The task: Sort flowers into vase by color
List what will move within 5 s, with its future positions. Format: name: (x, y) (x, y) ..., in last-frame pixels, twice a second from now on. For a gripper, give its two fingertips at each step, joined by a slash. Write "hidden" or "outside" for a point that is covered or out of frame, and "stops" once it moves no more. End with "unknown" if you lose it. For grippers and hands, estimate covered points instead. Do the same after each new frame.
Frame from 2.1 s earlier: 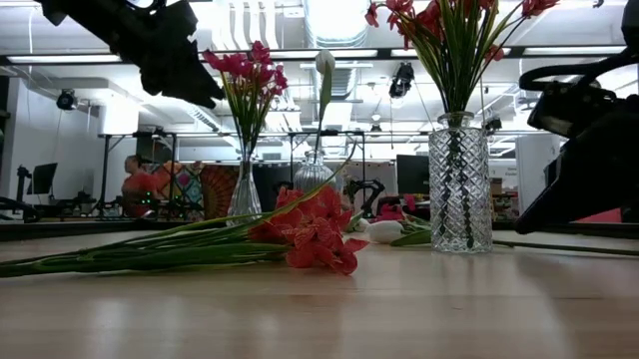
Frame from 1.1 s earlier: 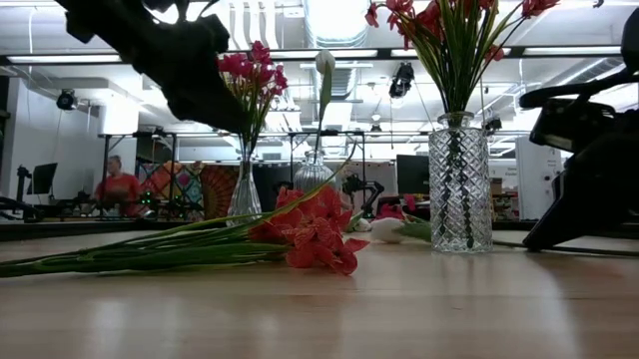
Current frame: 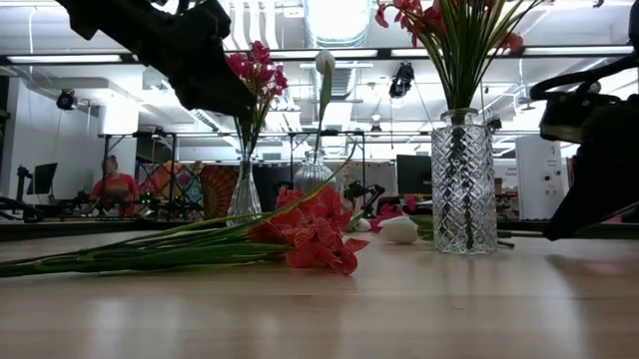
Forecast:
white tulip with green stem: (491, 231) (491, 199) (494, 132) (490, 57) (484, 4) hidden hidden hidden hidden hidden hidden
robot's left gripper: (250, 114)/(253, 104) (251, 113)/(254, 103) (257, 101)/(261, 90) (274, 48)/(278, 35) (279, 27)/(281, 12) outside outside outside outside outside outside
robot's right gripper: (546, 257)/(546, 257) (522, 220)/(522, 220) (497, 146)/(497, 146) (485, 63)/(485, 63) (482, 18)/(482, 18) outside outside outside outside outside outside

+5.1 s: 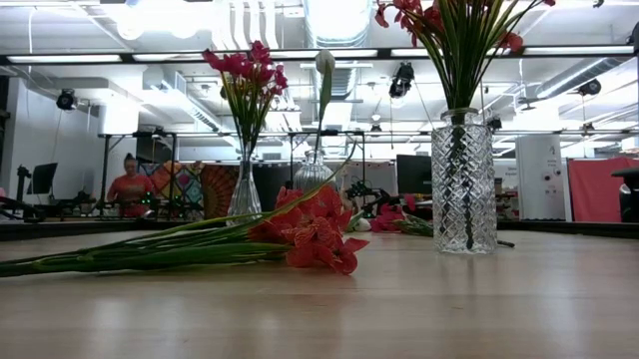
white tulip with green stem: hidden hidden hidden (293, 5) (273, 13) (287, 17) (305, 22) (312, 28) (314, 33) (316, 39) (317, 43)
robot's left gripper: outside outside outside outside outside outside outside outside (325, 9)/(325, 9) (326, 13)/(326, 13) (326, 21)/(326, 21)

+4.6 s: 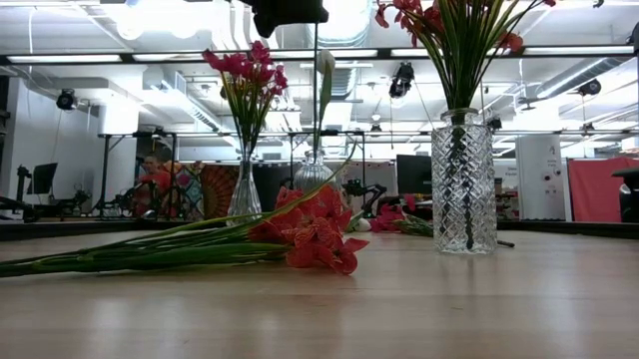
white tulip with green stem: (316, 40) (318, 44) (318, 52) (316, 57) (317, 69) (320, 97) stops
robot's left gripper: (325, 16)/(325, 16) (327, 22)/(327, 21) (325, 29)/(326, 28) (323, 35)/(325, 31) (319, 43)/(323, 37) (296, 64)/(301, 55) (272, 51)/(274, 38) (236, 52)/(232, 36) (192, 63)/(181, 40) (171, 109)/(159, 85) (175, 105)/(161, 82)
robot's right gripper: outside outside outside outside outside outside outside outside outside (480, 24)/(494, 29) (457, 48)/(469, 50)

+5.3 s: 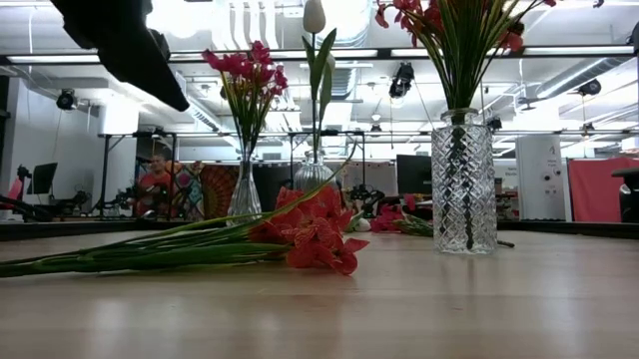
bunch of pink flowers: (427, 224) (427, 224) (427, 224) (427, 224) (428, 224) (430, 224) (435, 223) (439, 222) (442, 222) (447, 178) (449, 112)
robot's left gripper: (182, 106)/(173, 95) (195, 85)/(174, 79) (205, 60)/(186, 51) (227, 50)/(216, 42) (231, 60)/(224, 52) (231, 25)/(228, 14) (230, 18)/(231, 8) (232, 23)/(233, 14) (231, 24)/(232, 14) (231, 26)/(232, 17) outside
robot's right gripper: (447, 78)/(457, 80) (440, 147)/(454, 150) (425, 194)/(443, 200) (415, 221)/(433, 226) (416, 228)/(436, 230) (420, 253)/(438, 252) (419, 233)/(431, 234) (424, 246)/(434, 246) (429, 245)/(431, 245) (423, 209)/(424, 209) (407, 52)/(407, 53)

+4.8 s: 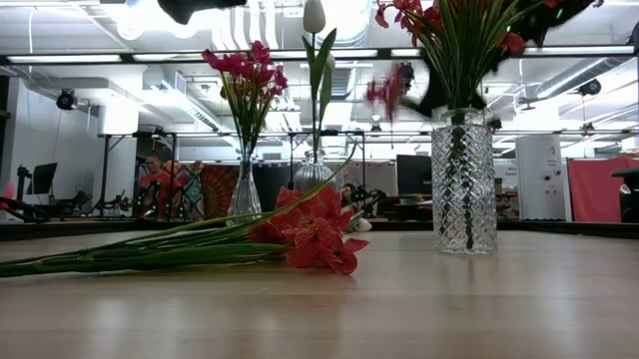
bunch of pink flowers: (449, 112) hidden hidden hidden hidden hidden hidden hidden (216, 2) (224, 8) (228, 8)
robot's right gripper: (413, 115)/(413, 116) outside outside outside outside outside outside outside outside outside outside

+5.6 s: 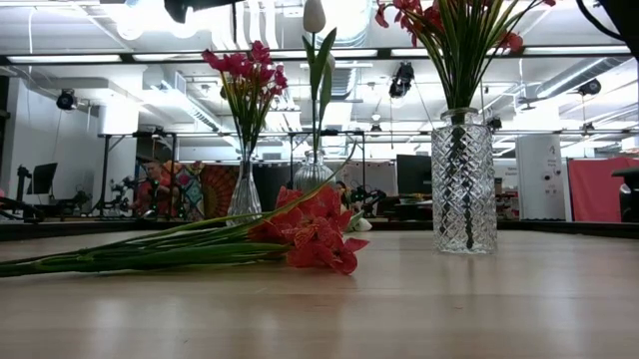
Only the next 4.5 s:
bunch of pink flowers: (234, 8) (236, 7) (243, 9) (245, 9) (258, 8) (274, 8) (272, 7) (268, 7) stops
robot's left gripper: outside outside outside outside (232, 53)/(240, 49) (222, 122)/(229, 118) (217, 139)/(228, 137) (227, 158)/(240, 156) (246, 174)/(259, 173) (250, 171)/(257, 170)

